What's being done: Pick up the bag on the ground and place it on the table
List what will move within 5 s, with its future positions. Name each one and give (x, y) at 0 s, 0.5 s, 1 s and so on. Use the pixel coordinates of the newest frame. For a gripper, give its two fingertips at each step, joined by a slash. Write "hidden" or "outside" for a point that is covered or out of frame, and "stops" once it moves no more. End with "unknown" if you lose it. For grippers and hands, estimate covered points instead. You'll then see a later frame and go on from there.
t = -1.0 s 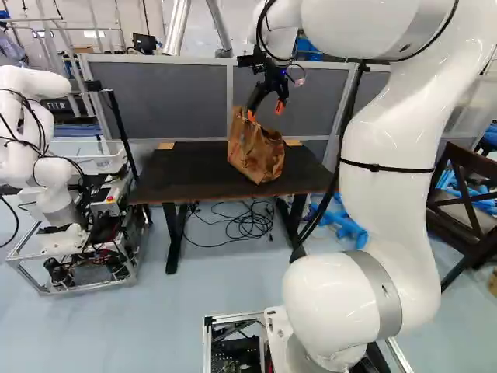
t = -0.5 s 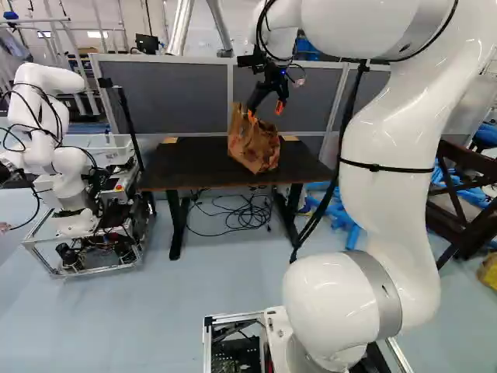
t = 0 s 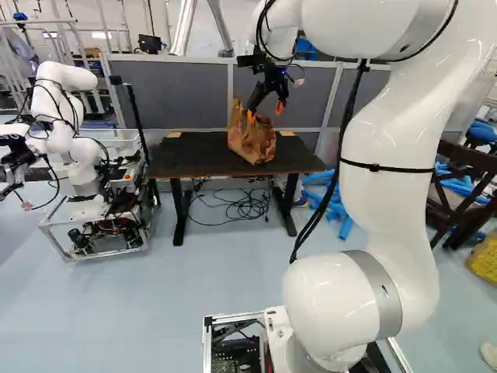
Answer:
robot's right gripper: (252, 122)/(276, 114) (252, 122)/(276, 114) (252, 122)/(276, 114) (252, 123)/(276, 115) (252, 126)/(276, 118) (251, 131)/(277, 123) (251, 137)/(278, 129) (252, 145)/(280, 137) (253, 152)/(283, 146) (254, 158)/(286, 154) (256, 163)/(288, 160)

